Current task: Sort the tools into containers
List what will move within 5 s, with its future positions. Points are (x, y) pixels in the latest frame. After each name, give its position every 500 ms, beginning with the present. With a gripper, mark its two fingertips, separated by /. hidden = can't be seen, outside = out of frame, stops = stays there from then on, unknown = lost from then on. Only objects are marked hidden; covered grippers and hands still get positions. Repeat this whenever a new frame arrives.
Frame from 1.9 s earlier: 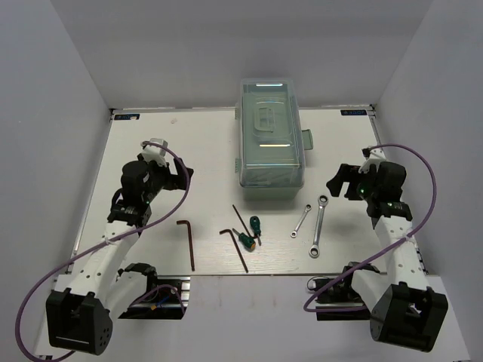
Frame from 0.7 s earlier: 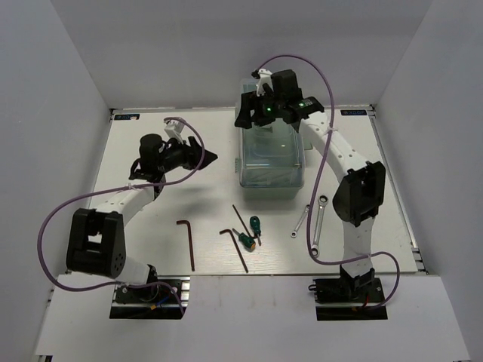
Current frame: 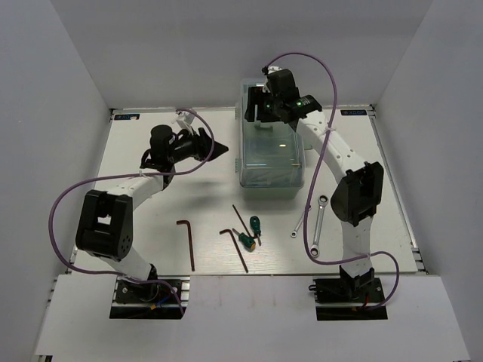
robot's left gripper: (219, 146)/(228, 148) (231, 140)/(239, 143) (234, 122)/(243, 127) (248, 116)/(257, 120) (252, 107)/(262, 110) (245, 121)/(249, 121) (223, 131)/(238, 132) (231, 137)/(244, 140) (235, 137)/(248, 141) (238, 115)/(252, 120) (245, 120)/(258, 124)
robot's right gripper: (246, 117)/(263, 117) (254, 118)/(259, 119) (257, 117)/(260, 118) (258, 116)/(260, 117) (258, 112)/(266, 115) (260, 113)/(265, 115) (256, 113)/(267, 115) (251, 115)/(262, 116) stops

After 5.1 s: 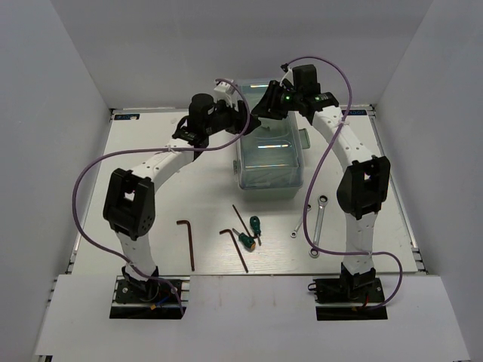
green toolbox with clear lid: (269, 139) (269, 139) (269, 138) (270, 136) (269, 135) (269, 134) (269, 134) (268, 133) (264, 130) (256, 130) (253, 132)
robot's left gripper: (248, 118)/(260, 122) (257, 118)/(267, 120) (260, 117)/(265, 117) (261, 115)/(265, 114) (261, 115)/(265, 114) (262, 114)/(266, 114) (262, 111)/(266, 110) (259, 108)/(263, 108) (231, 98)/(235, 98) (193, 116)/(196, 115) (166, 136)/(183, 129)
robot's right gripper: (251, 112)/(257, 115) (251, 108)/(263, 112) (308, 111)/(324, 113) (312, 143)/(322, 150) (307, 135)/(313, 141) (305, 141)/(306, 142) (307, 139)/(308, 140) (309, 139)/(309, 140) (311, 140)/(311, 140) (313, 140)/(313, 140) (315, 140)/(316, 141)

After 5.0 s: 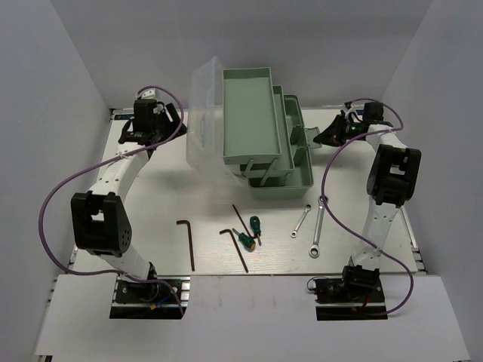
large silver wrench: (318, 226) (318, 226) (318, 226) (318, 226) (318, 226) (319, 226) (325, 225) (333, 219) (330, 195) (302, 156) (286, 157)
robot's left gripper: (168, 135)/(185, 128) (142, 140)/(162, 130) (150, 145)/(170, 140) (173, 189)/(183, 188) (183, 204)/(195, 205) (197, 201)/(209, 203) (212, 203)/(224, 206) (252, 211)/(264, 219) (270, 217)/(283, 230) (280, 217)/(294, 230) (290, 212)/(305, 224)
robot's right gripper: (315, 140)/(316, 141) (317, 139)/(318, 140) (326, 133)/(340, 138) (330, 202)/(338, 202) (310, 226)/(331, 223) (317, 223)/(332, 222) (325, 218)/(326, 218) (334, 219)/(338, 219) (336, 178)/(340, 178) (298, 128)/(301, 128) (291, 132)/(308, 133)

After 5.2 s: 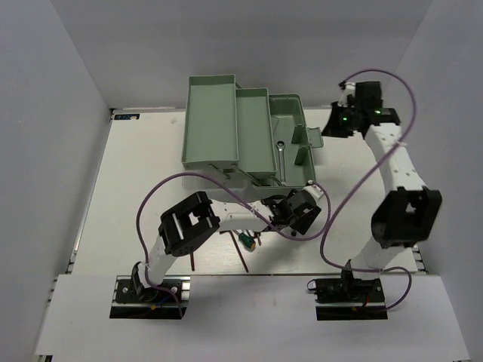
small silver wrench: (301, 221) (298, 224) (298, 221) (306, 178) (287, 166) (281, 170) stops
green stubby screwdriver: (256, 228) (256, 228) (256, 228) (256, 228) (256, 228) (256, 228) (256, 228) (257, 228) (264, 225) (269, 222) hidden
robot's left gripper: (294, 213)/(307, 224) (301, 217)/(302, 218) (300, 221)/(301, 222) (312, 152)/(314, 153) (290, 147)/(301, 152) (273, 155)/(273, 155) (202, 220)/(217, 222) (206, 225)/(223, 226) (230, 235)/(244, 238) (241, 245)/(254, 245) (237, 246)/(254, 241)
robot's right gripper: (322, 134)/(322, 134) (342, 176)/(342, 176) (353, 184)/(353, 184) (351, 182)/(351, 182) (331, 188)/(342, 189) (297, 211)/(297, 211) (263, 231)/(272, 220) (252, 230)/(262, 221) (260, 230)/(267, 224) (264, 195)/(270, 186) (253, 138)/(262, 133)

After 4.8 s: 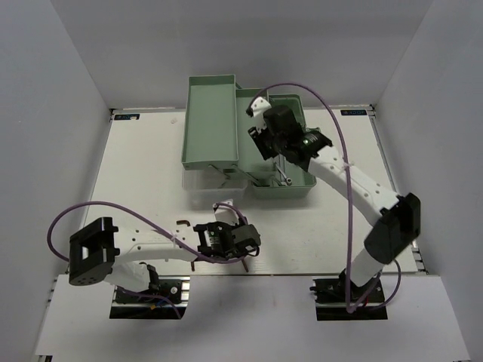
robot's left gripper: (236, 246)/(252, 242) (245, 241)/(261, 235) (241, 243)/(255, 236) (244, 241)/(253, 236) (269, 233)/(280, 233) (263, 152)/(275, 152) (248, 137)/(264, 138) (246, 137)/(246, 137) (179, 217)/(195, 217) (180, 236)/(196, 235) (183, 244)/(199, 242)
robot's right gripper: (261, 148)/(269, 142) (259, 146)/(273, 140) (288, 155)/(304, 152) (294, 173)/(309, 170) (307, 181)/(307, 181) (309, 203)/(309, 203) (292, 223)/(302, 211) (274, 237)/(276, 231) (240, 226)/(246, 215) (240, 228)/(245, 220) (246, 228)/(246, 228)

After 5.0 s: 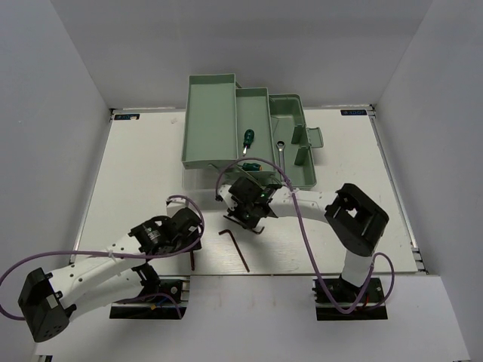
thin brown hex key: (244, 225) (247, 222) (216, 156) hidden (211, 139) stops
large brown hex key: (189, 243) (189, 243) (189, 243) (191, 242) (192, 244) (207, 204) (215, 154) (196, 120) hidden (201, 133) (201, 133)
medium brown hex key: (236, 248) (236, 248) (236, 248) (236, 248) (236, 248) (236, 248) (236, 248) (236, 248) (237, 248) (240, 246) (246, 243)
robot's left gripper: (183, 244)/(198, 242) (185, 246)/(200, 244) (185, 248)/(199, 245) (190, 240)/(197, 239) (194, 241)/(195, 240) (209, 201)/(211, 201) (214, 152)/(216, 152) (200, 116)/(202, 116) (192, 117)/(210, 115) (173, 117)/(194, 113) (147, 202)/(165, 193)
robot's right gripper: (245, 227)/(245, 227) (251, 230)/(251, 230) (222, 169)/(222, 169) (206, 143)/(216, 130) (238, 117)/(251, 108) (261, 218)/(269, 208) (249, 242)/(255, 230) (241, 249)/(248, 236) (230, 251)/(238, 239) (235, 241)/(235, 241) (233, 224)/(233, 224)

